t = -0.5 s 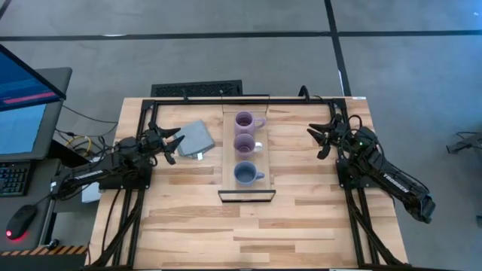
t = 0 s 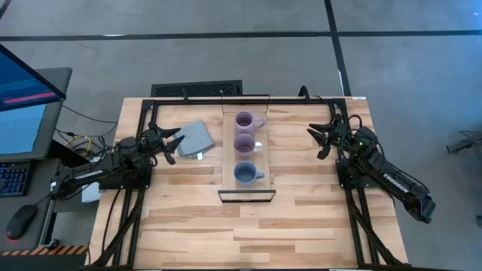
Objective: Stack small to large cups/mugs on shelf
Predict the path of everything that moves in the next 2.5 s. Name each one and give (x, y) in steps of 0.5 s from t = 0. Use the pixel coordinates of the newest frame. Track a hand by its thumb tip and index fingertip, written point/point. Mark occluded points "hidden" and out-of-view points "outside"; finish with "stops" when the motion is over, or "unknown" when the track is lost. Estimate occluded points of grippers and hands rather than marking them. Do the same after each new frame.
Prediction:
human hand: outside outside (0, 261)/(5, 248) (0, 229)/(14, 215) stops

